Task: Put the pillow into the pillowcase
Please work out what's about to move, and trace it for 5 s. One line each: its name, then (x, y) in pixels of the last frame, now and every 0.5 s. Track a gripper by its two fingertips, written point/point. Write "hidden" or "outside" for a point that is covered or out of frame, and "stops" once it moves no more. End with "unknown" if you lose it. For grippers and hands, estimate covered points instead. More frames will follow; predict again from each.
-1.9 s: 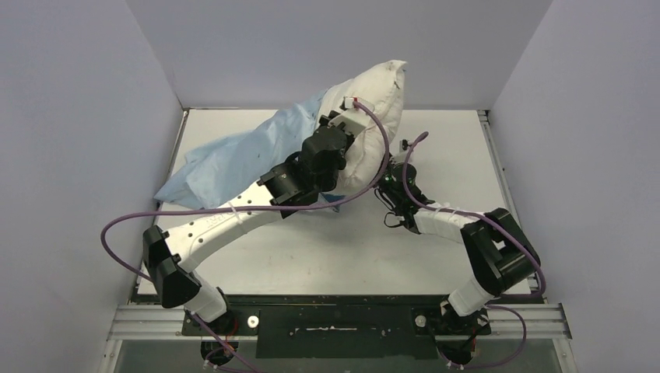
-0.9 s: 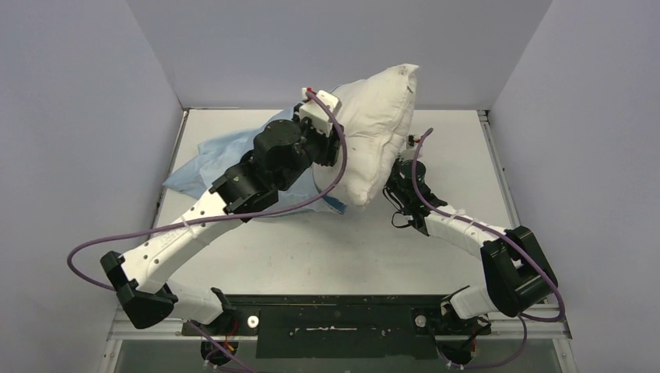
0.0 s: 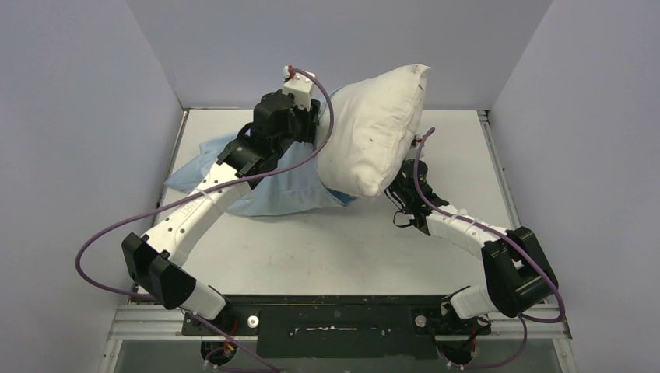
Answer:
white pillow: (361, 135) (364, 136) (363, 138) (359, 127) (353, 71) (354, 55) (346, 51) (367, 62) (373, 67) (346, 77) (358, 77)
light blue pillowcase: (269, 168) (272, 168) (272, 166) (283, 167) (343, 172) (349, 162) (331, 146) (374, 151) (362, 156) (333, 154) (364, 135)
robot's left gripper: (301, 114)/(317, 119) (326, 115)/(333, 118) (315, 111)/(317, 111) (319, 115)/(321, 116) (320, 66)/(322, 67) (325, 54)/(326, 55) (315, 8)/(317, 8) (317, 49)/(318, 49) (340, 79)/(341, 80) (333, 63)/(334, 63) (303, 21)/(305, 21)
robot's right gripper: (359, 158)/(360, 159) (360, 162)/(362, 163) (361, 162)/(362, 163) (359, 156)/(361, 157) (389, 69)/(391, 70) (402, 14)/(404, 15) (392, 22)/(393, 23) (401, 8)/(403, 9) outside (390, 0)/(391, 1) outside/(399, 0)

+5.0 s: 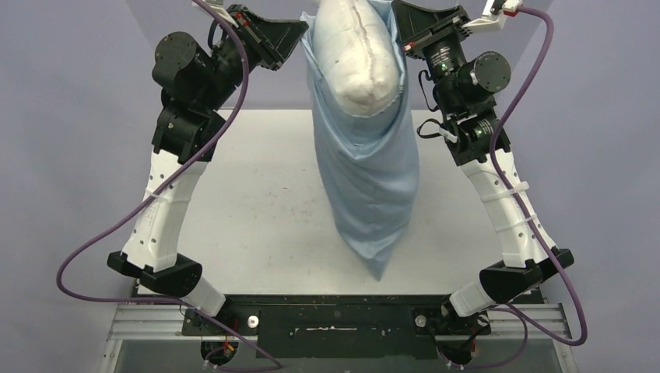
white pillow: (359, 77) (343, 68) (324, 65) (292, 78) hidden hidden hidden hidden hidden hidden hidden
light blue pillowcase: (365, 136) (344, 118) (315, 106) (265, 108) (293, 159) (318, 184) (310, 183) (313, 181) (323, 183) (328, 183) (329, 183)
robot's left gripper: (304, 21)/(305, 21) (264, 17)/(266, 17) outside outside (302, 96)/(310, 97) (291, 120)/(306, 123) (276, 173)/(289, 172) (270, 170)/(285, 168) (247, 163)/(264, 158) (240, 160)/(259, 157) (328, 156)/(347, 163)
robot's right gripper: (396, 1)/(397, 2) outside outside (366, 50)/(368, 51) (382, 132)/(385, 133) (411, 145)/(429, 152) (389, 188)/(404, 195) (412, 194)/(413, 194) (419, 203)/(422, 205) (424, 165)/(439, 173) (433, 174)/(436, 179)

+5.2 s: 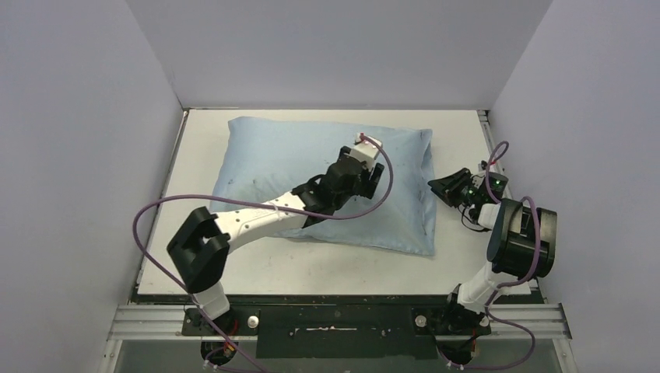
light blue pillowcase: (329, 183) (321, 181) (285, 178) (285, 178) (286, 178) (283, 180) (284, 190) (291, 209) (288, 206) (280, 197) (286, 185)
robot's left gripper: (356, 166)/(375, 176) (335, 158)/(351, 164) (352, 164)/(371, 174) (361, 181)/(374, 190) (373, 177)/(374, 178) (391, 177)/(393, 178) (392, 172)/(394, 173) (359, 152)/(379, 161) (273, 190)/(296, 189) (260, 175)/(280, 172) (281, 150)/(302, 151)
robot's right gripper: (429, 182)/(432, 188) (397, 184)/(398, 186) (365, 174)/(365, 174) (368, 170)/(368, 171) (380, 185)/(385, 190) (360, 177)/(363, 181) (358, 165)/(361, 169) (407, 165)/(414, 174) (393, 170)/(406, 176) (388, 175)/(389, 176) (397, 190)/(402, 194)

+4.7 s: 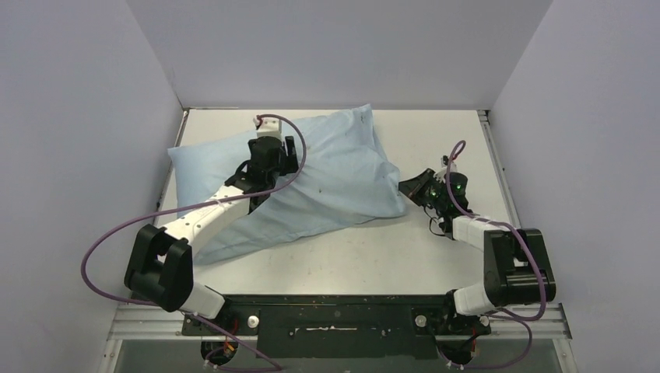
light blue pillowcase: (286, 185) (287, 184) (287, 184) (300, 184) (308, 183) (307, 183) (307, 183) (309, 178) (312, 175) (315, 173) (318, 171)
robot's left gripper: (273, 157)/(294, 156) (269, 150)/(291, 150) (195, 181)/(218, 168) (199, 169)/(219, 156) (213, 156)/(238, 148) (259, 167)/(283, 168) (257, 170)/(281, 170) (239, 183)/(264, 180) (228, 175)/(254, 172) (238, 155)/(272, 153) (241, 149)/(273, 151)
robot's right gripper: (396, 184)/(397, 185) (403, 182)/(417, 191) (393, 198)/(396, 200) (405, 232)/(406, 233) (413, 209)/(426, 218) (399, 176)/(411, 183) (398, 160)/(399, 161) (408, 140)/(409, 141) (411, 141)/(414, 142) (397, 135)/(423, 143) (406, 159)/(437, 163)

